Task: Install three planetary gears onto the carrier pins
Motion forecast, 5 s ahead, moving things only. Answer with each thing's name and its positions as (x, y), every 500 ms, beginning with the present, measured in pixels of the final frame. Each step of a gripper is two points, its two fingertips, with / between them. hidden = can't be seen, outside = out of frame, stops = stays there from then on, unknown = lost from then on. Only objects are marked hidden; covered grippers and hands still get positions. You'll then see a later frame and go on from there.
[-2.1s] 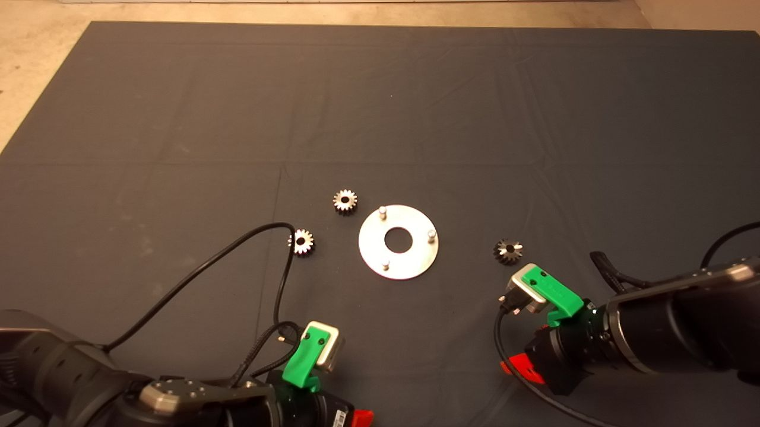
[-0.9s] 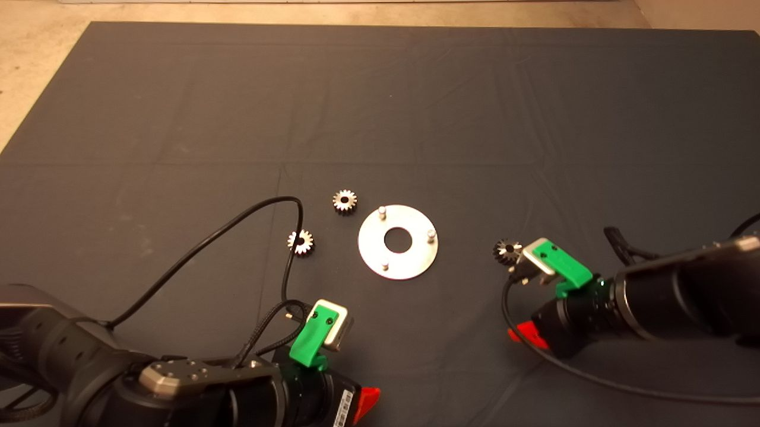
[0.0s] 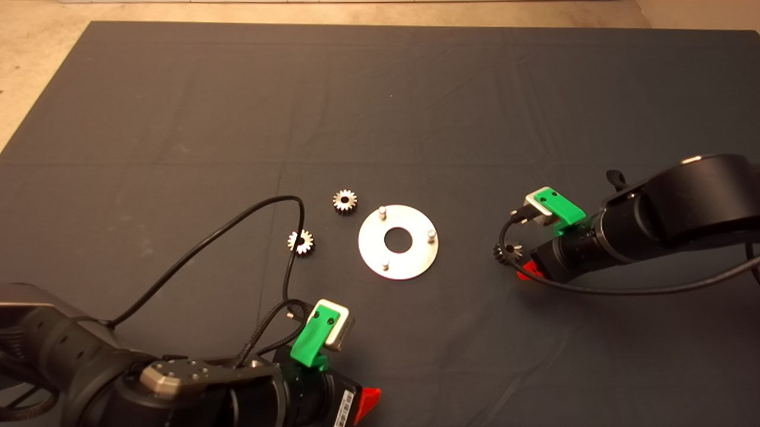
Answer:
robot's right gripper: (523, 273)/(555, 257) (516, 263)/(548, 249) (506, 262)/(537, 247) (506, 260)/(538, 246) (507, 263)/(538, 250) (495, 269)/(526, 256) (495, 266)/(526, 254) (493, 263)/(519, 253) (497, 261)/(519, 253) stops

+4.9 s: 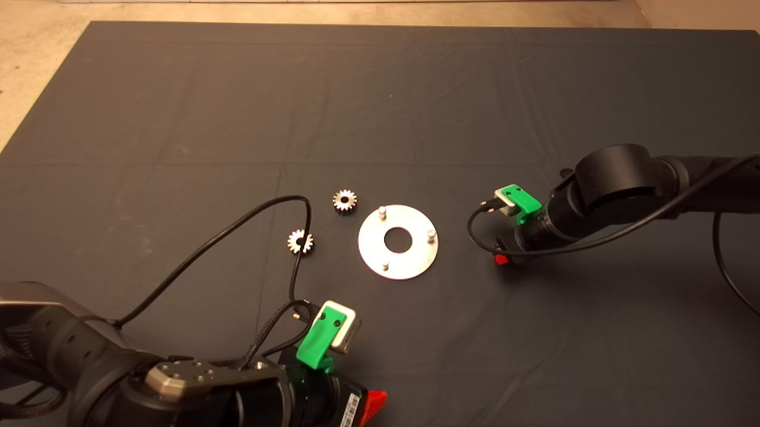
small metal gear: (506, 251) (506, 251) (506, 250) (497, 226) (458, 238) (444, 236) (431, 229) (429, 225) (432, 231) stops
robot's right gripper: (501, 260)/(518, 254) (502, 260)/(518, 254) (503, 258)/(517, 252) (496, 228)/(510, 220) (453, 247)/(466, 236) (447, 242)/(460, 231) (430, 233)/(444, 224) (430, 233)/(444, 224) stops

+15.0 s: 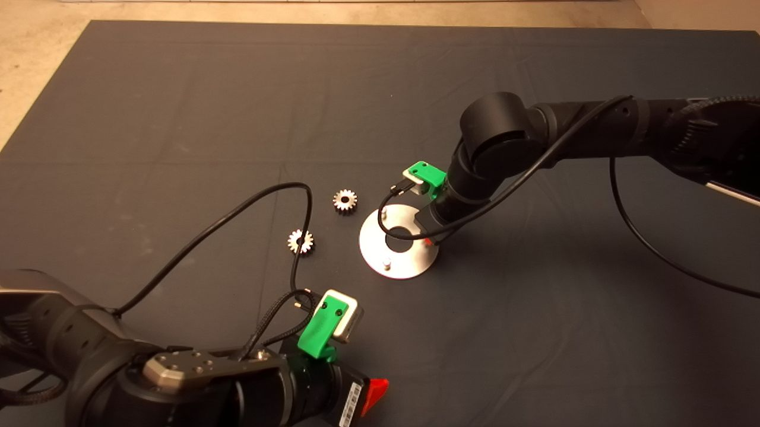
robot's left gripper: (336, 358)/(379, 381) (336, 358)/(379, 381) (336, 354)/(379, 378) (336, 353)/(379, 376) (336, 353)/(379, 376) (330, 351)/(372, 373) (306, 345)/(348, 365) (298, 329)/(339, 352) (262, 289)/(299, 316) (237, 248)/(274, 267) (276, 232)/(311, 252)
robot's right gripper: (432, 239)/(443, 231) (431, 239)/(443, 230) (431, 240)/(444, 231) (430, 241)/(446, 230) (427, 244)/(449, 227) (426, 254)/(452, 232) (502, 318)/(526, 287) (528, 296)/(558, 273) (539, 300)/(570, 278) stops

